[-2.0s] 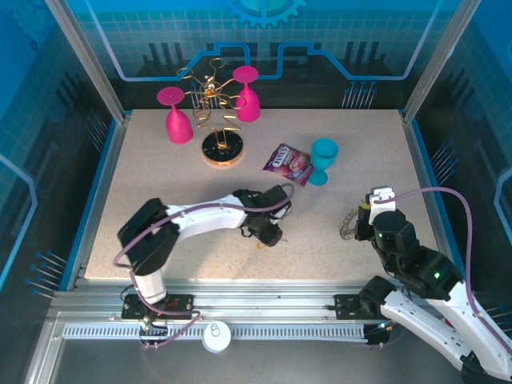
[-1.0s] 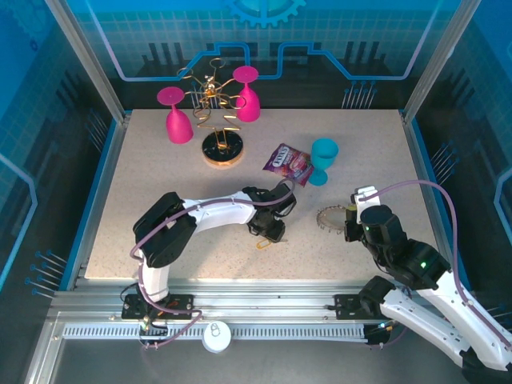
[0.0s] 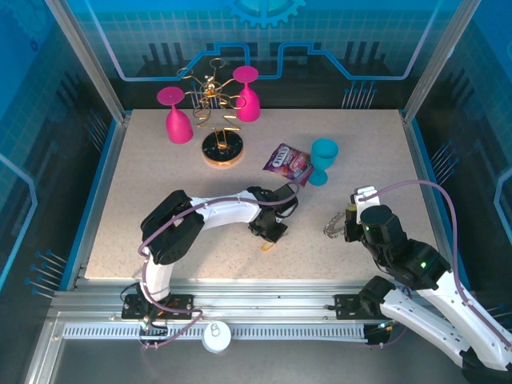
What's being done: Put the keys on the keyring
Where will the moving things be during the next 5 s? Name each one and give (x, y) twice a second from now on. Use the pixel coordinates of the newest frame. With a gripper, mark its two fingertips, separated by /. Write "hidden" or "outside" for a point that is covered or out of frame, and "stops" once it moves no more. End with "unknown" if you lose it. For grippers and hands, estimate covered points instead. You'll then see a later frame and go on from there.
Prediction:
large metal keyring: (339, 222) (338, 222) (336, 222) (336, 222) (336, 223) (335, 223) (324, 226) (290, 237) (266, 241) (264, 241) (267, 247)
key with yellow tag: (272, 243) (272, 244) (272, 245) (272, 245) (272, 245) (272, 245) hidden (248, 205) (253, 210) (259, 215) (259, 224)
robot's left gripper: (270, 237)/(271, 237) (271, 232)/(271, 232) (266, 235)/(275, 239) (269, 240)/(277, 245) (272, 240)/(276, 243) (274, 240)/(274, 240) (271, 217)/(271, 217) (251, 205)/(251, 205) (253, 206)/(254, 206) (260, 207)/(260, 208) (259, 220)/(259, 220)
robot's right gripper: (350, 208)/(351, 208) (349, 208)/(350, 208) (349, 208)/(350, 208) (349, 208)/(350, 208) (349, 209)/(350, 208) (349, 209)/(349, 209) (335, 213)/(336, 213) (288, 226)/(288, 226) (270, 232)/(270, 231) (265, 229)/(265, 229) (269, 234)/(269, 233)

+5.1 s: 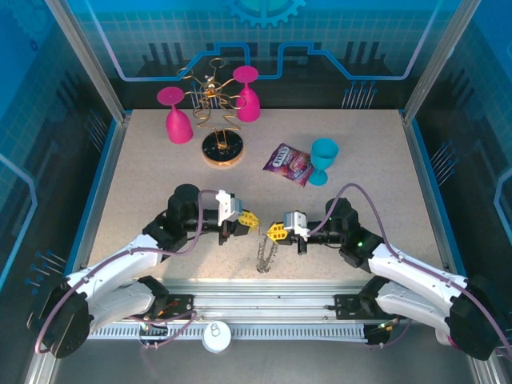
large metal keyring: (267, 248) (263, 245) (263, 249) (264, 245) (262, 243) (259, 242) (257, 241) (256, 241) (255, 241) (258, 240) (260, 238)
key with yellow tag: (258, 226) (258, 233) (259, 237) (258, 232) (255, 231) (252, 229) stops
robot's left gripper: (258, 223)/(259, 223) (258, 230)/(258, 230) (259, 234)/(258, 235) (258, 226)/(258, 226) (256, 218)/(256, 218) (254, 225)/(254, 225) stops
robot's right gripper: (269, 234)/(269, 233) (267, 237)/(267, 237) (265, 238)/(265, 238) (268, 231)/(268, 231) (267, 229)/(267, 229) (261, 233)/(261, 233) (257, 231)/(257, 231) (258, 231)/(258, 230) (259, 229)/(259, 228) (260, 227)/(261, 227) (261, 224)/(261, 224)

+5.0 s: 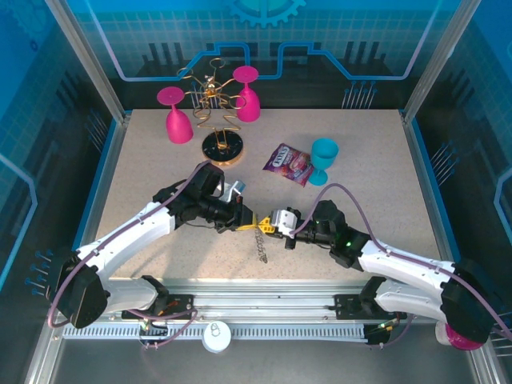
large metal keyring: (260, 238) (262, 241) (262, 226) (259, 235) (259, 241) (259, 241) (258, 239) (258, 238) (254, 232) (245, 238) (243, 242)
robot's left gripper: (255, 225)/(256, 225) (255, 225)/(255, 225) (230, 217)/(243, 214) (237, 216)/(240, 225) (252, 227)/(253, 235) (258, 230)/(258, 237) (259, 231)/(259, 231) (259, 228)/(259, 228) (245, 219)/(245, 219) (243, 229)/(243, 228) (241, 233)/(241, 233)
robot's right gripper: (261, 224)/(261, 224) (262, 224)/(262, 223) (266, 216)/(267, 215) (265, 222)/(265, 222) (263, 226)/(263, 226) (262, 228)/(262, 228) (261, 228)/(261, 227) (264, 224)/(268, 205) (255, 245)/(258, 237) (247, 250)/(253, 239) (240, 242)/(246, 233)

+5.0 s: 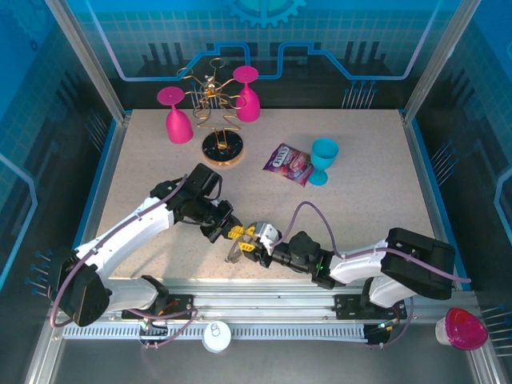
robot's right gripper: (240, 242)/(246, 233) (237, 246)/(244, 233) (242, 249)/(250, 237) (234, 242)/(242, 231) (246, 240)/(249, 237) (251, 243)/(255, 237) (242, 238)/(247, 231) (243, 232)/(246, 228) (244, 232)/(248, 227) (243, 231)/(245, 227) (242, 229)/(242, 229)

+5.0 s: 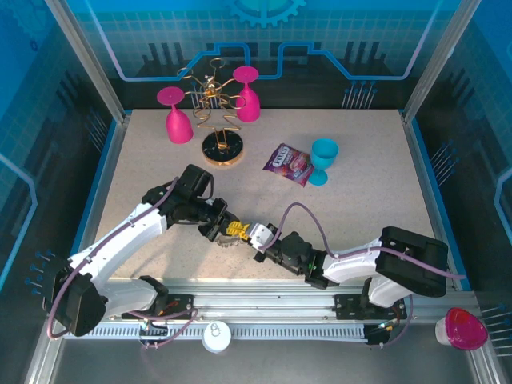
large metal keyring: (235, 236) (244, 234) (252, 242) (254, 244) (252, 245) (251, 246) (252, 246) (254, 246) (253, 244) stops
key with yellow tag: hidden (254, 230) (259, 238) (258, 240) (257, 241) stops
robot's left gripper: (240, 229)/(241, 229) (219, 205)/(231, 194) (233, 211)/(236, 222) (248, 231)/(247, 239) (251, 231)/(251, 237) (252, 235)/(252, 235) (250, 236)/(250, 236) (252, 234)/(252, 235) stops
robot's right gripper: (242, 229)/(242, 229) (254, 225)/(254, 225) (260, 231)/(260, 231) (258, 234)/(258, 233) (257, 236)/(257, 235) (257, 236)/(257, 236) (268, 237)/(272, 226) (255, 245)/(260, 233) (259, 239)/(263, 231) stops

